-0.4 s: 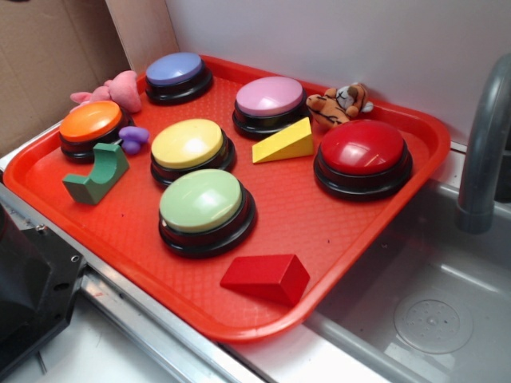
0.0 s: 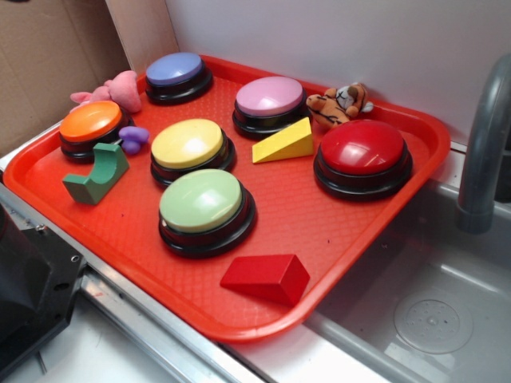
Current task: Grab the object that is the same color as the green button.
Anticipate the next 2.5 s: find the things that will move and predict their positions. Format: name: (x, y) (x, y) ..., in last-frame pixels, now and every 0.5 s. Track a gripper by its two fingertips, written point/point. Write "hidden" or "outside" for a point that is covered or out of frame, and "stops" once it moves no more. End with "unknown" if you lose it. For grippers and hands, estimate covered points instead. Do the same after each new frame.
green arch block: (97, 175) (97, 175) (97, 175) (96, 174) (96, 173) (100, 156)
robot's right gripper: outside/(23, 3) outside/(36, 61) (29, 139)/(76, 145) (60, 180)/(107, 185) (75, 198)/(116, 203) (75, 197)/(111, 203)

